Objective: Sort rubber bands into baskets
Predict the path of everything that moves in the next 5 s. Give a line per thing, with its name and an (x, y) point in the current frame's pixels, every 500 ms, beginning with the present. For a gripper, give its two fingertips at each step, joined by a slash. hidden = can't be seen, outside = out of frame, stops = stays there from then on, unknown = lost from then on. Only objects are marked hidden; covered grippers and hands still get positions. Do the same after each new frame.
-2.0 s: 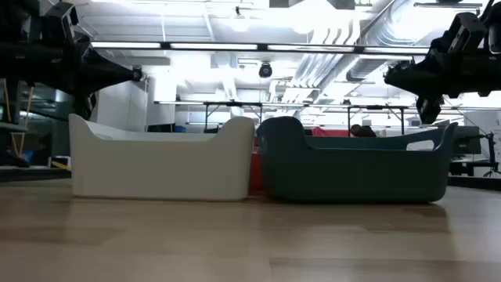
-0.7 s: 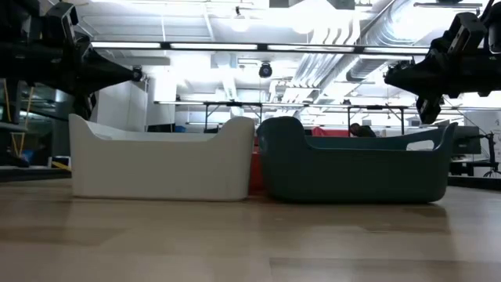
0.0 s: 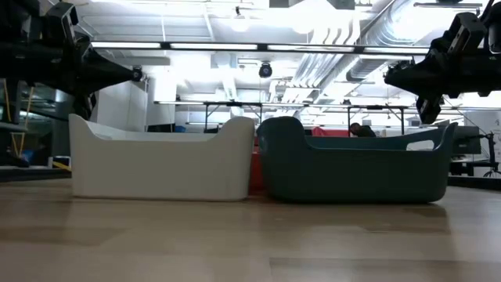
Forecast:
robot's right gripper: (386, 82)/(386, 82) (386, 82)/(386, 82) (386, 82)/(386, 82) (386, 82)/(386, 82) (379, 47)/(379, 47) (355, 139)/(360, 141) (338, 170)/(354, 171) (348, 182)/(359, 182) (348, 182)/(350, 182) (344, 150)/(344, 150) (342, 164)/(351, 165)

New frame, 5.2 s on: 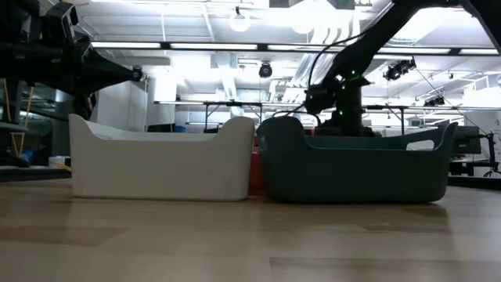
tan rubber band: hidden hidden hidden hidden (290, 60) (259, 68) (219, 78) (195, 85) hidden hidden hidden
robot's right gripper: (345, 173)/(356, 173) (343, 179)/(352, 179) (350, 187)/(354, 187) (344, 167)/(344, 167) (294, 60)/(294, 60) outside (211, 33)/(211, 33) (200, 60)/(201, 63) (218, 32)/(227, 65) (357, 148)/(368, 147) (361, 175)/(367, 174)

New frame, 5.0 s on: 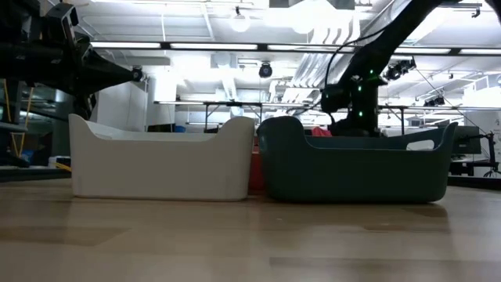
yellow rubber band: hidden hidden hidden hidden hidden hidden hidden (281, 82) (229, 90) (203, 106) hidden
robot's right gripper: (361, 175)/(367, 174) (362, 187)/(365, 186) (356, 151)/(356, 151) (353, 155)/(355, 155) (352, 185)/(360, 183) (362, 193)/(363, 193) (339, 142)/(339, 142) (269, 63)/(269, 63) (202, 48)/(202, 48) (195, 77)/(200, 88) (196, 10)/(205, 44)

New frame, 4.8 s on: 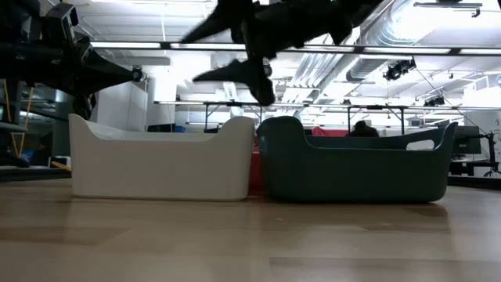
robot's left gripper: (134, 76)/(134, 76) (135, 65)/(135, 65) (133, 40)/(133, 39) (144, 40)/(143, 31) (157, 64)/(159, 56) (161, 47)/(163, 35) outside outside stops
robot's right gripper: (183, 43)/(194, 76) outside/(295, 30) outside outside outside outside outside outside outside outside outside

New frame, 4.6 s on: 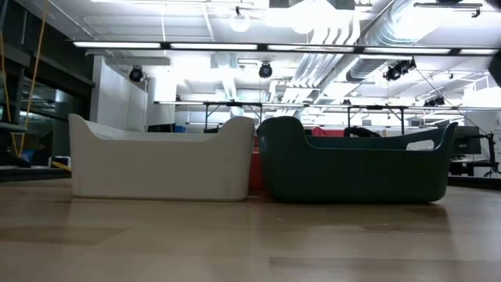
robot's left gripper: outside outside outside outside outside outside outside outside outside (155, 76)/(165, 71) (102, 152)/(113, 155)
robot's right gripper: outside outside outside outside outside outside outside (174, 12)/(174, 12) (193, 67)/(198, 81) (260, 29)/(264, 48) (301, 6)/(306, 24)

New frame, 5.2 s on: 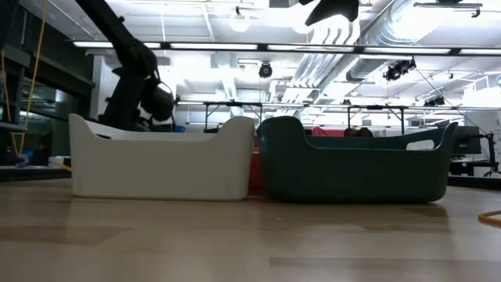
yellow rubber band: (68, 168) (68, 168) (68, 168) hidden (141, 112) (158, 45) (177, 19) (200, 58) (186, 81) hidden hidden
robot's left gripper: (90, 164)/(101, 167) (89, 176)/(100, 180) (101, 178)/(105, 181) (107, 180)/(107, 180) (146, 110)/(146, 110) (173, 12)/(173, 12) outside (190, 27)/(190, 27) (193, 47)/(193, 45) (176, 67)/(184, 50) (124, 142)/(139, 141)
robot's right gripper: (302, 7)/(306, 26) (299, 11)/(304, 30) (298, 9)/(306, 29) outside/(309, 18) outside/(311, 19) (304, 6)/(312, 24) (305, 9)/(314, 26) stops

